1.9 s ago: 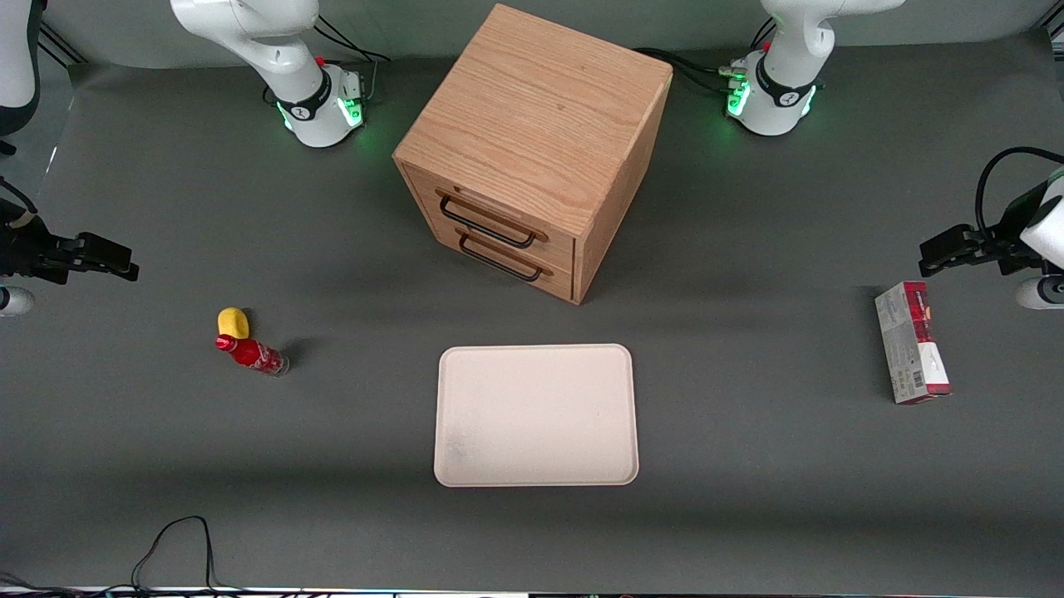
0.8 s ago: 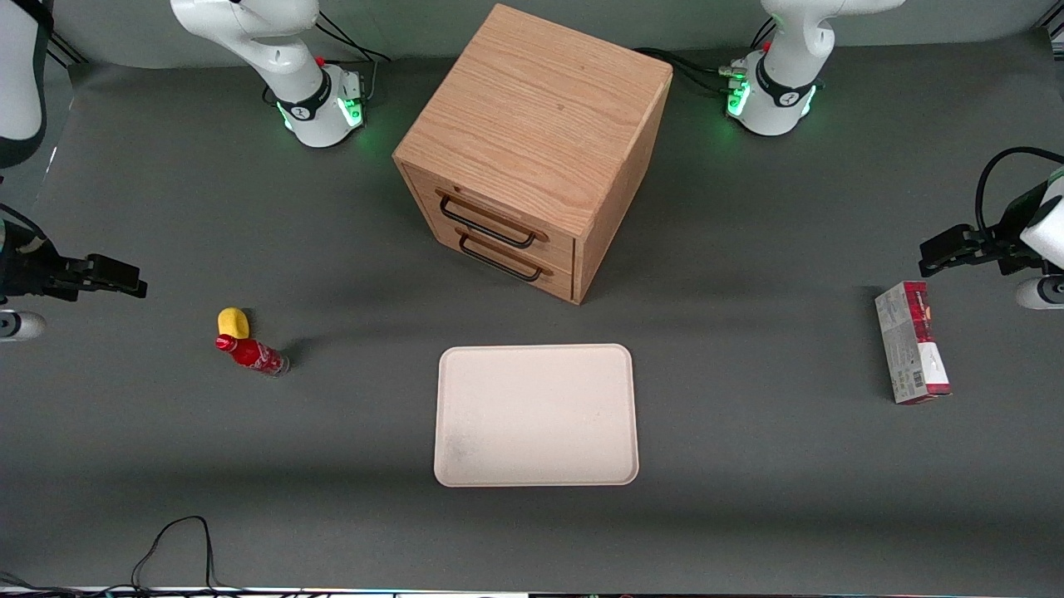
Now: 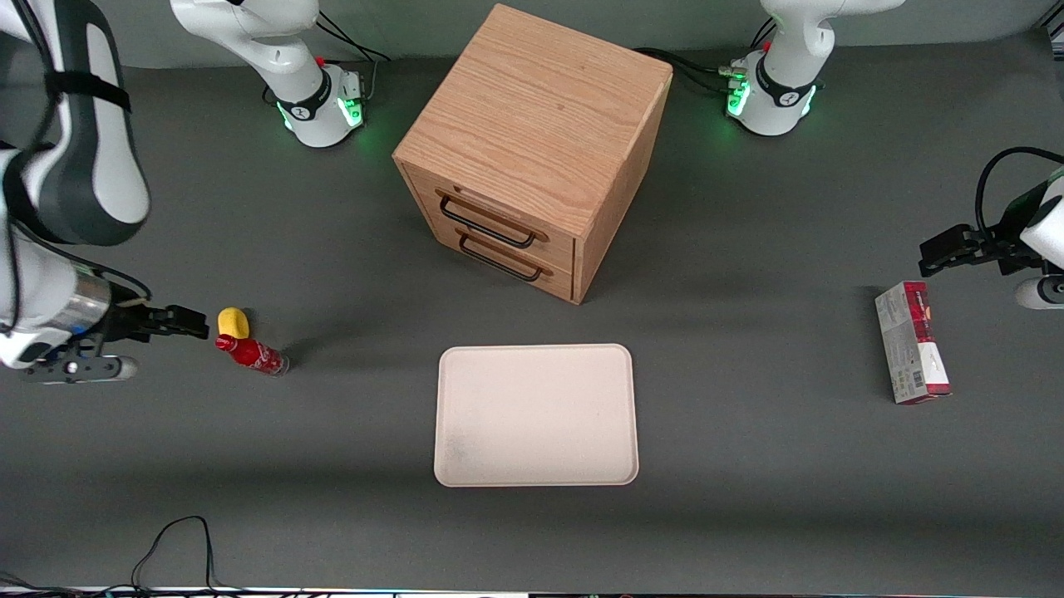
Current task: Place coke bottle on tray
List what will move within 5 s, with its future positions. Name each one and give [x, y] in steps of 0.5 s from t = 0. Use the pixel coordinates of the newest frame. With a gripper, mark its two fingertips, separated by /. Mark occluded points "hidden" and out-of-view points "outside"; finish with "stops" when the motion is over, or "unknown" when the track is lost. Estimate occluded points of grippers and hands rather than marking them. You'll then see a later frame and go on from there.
red coke bottle: [253, 355] [253, 355] [253, 355] [253, 355] [253, 355] [220, 351] [159, 317] [199, 309] [299, 324] [400, 339] [446, 411]
gripper: [151, 337]/[205, 334] [194, 340]/[242, 338] [202, 343]/[249, 341] [206, 347]/[253, 345] [225, 348]/[242, 347] [208, 349]/[225, 348] [104, 305]/[125, 303] [122, 300]/[145, 295] [291, 340]/[313, 329] [386, 325]/[405, 311] [423, 403]/[439, 391]

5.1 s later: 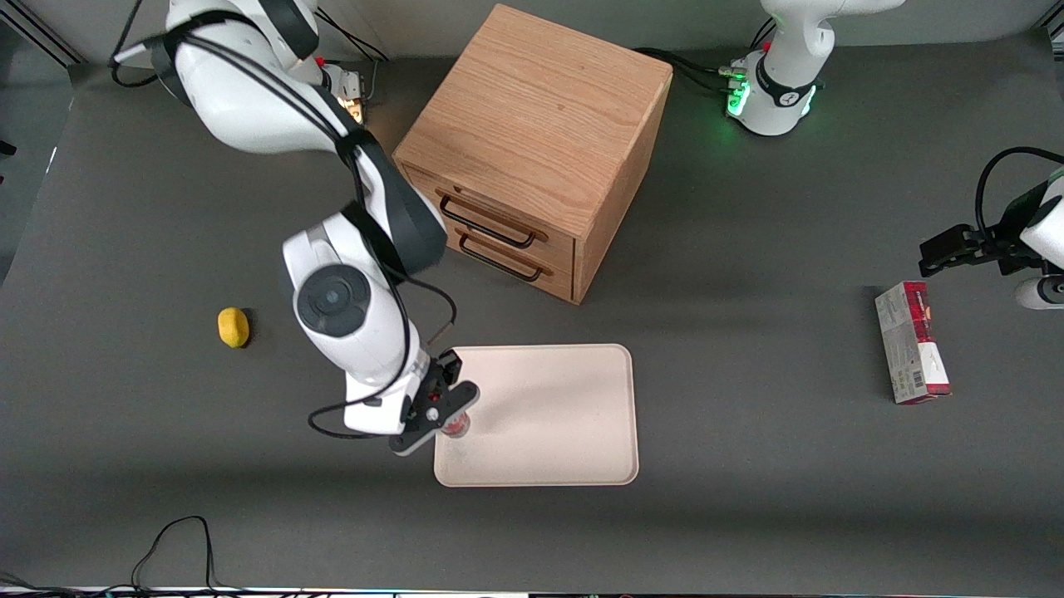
gripper: [427, 410]/[443, 399] [434, 431]/[448, 420] [426, 438]/[457, 415] [400, 431]/[449, 396] [323, 370]/[385, 334] [203, 339]/[274, 310] [98, 308]/[169, 295] [86, 293]/[154, 284] [74, 286]/[142, 279] [71, 285]/[140, 278] [81, 273]/[147, 268]

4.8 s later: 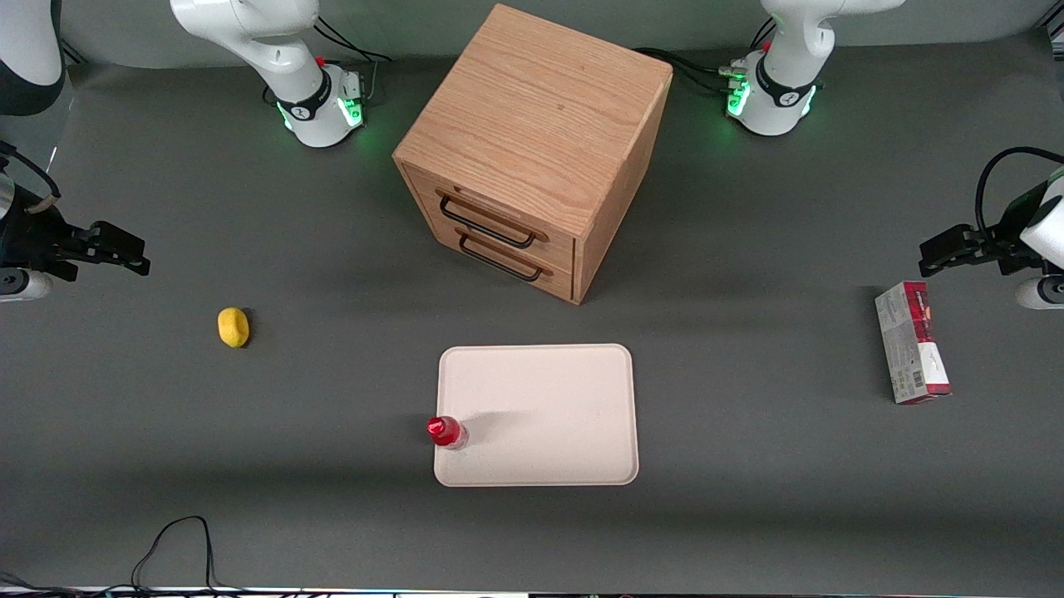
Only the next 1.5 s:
gripper: [79, 275]/[145, 270] [93, 266]/[157, 260] [98, 264]/[160, 258] [87, 267]/[150, 263]

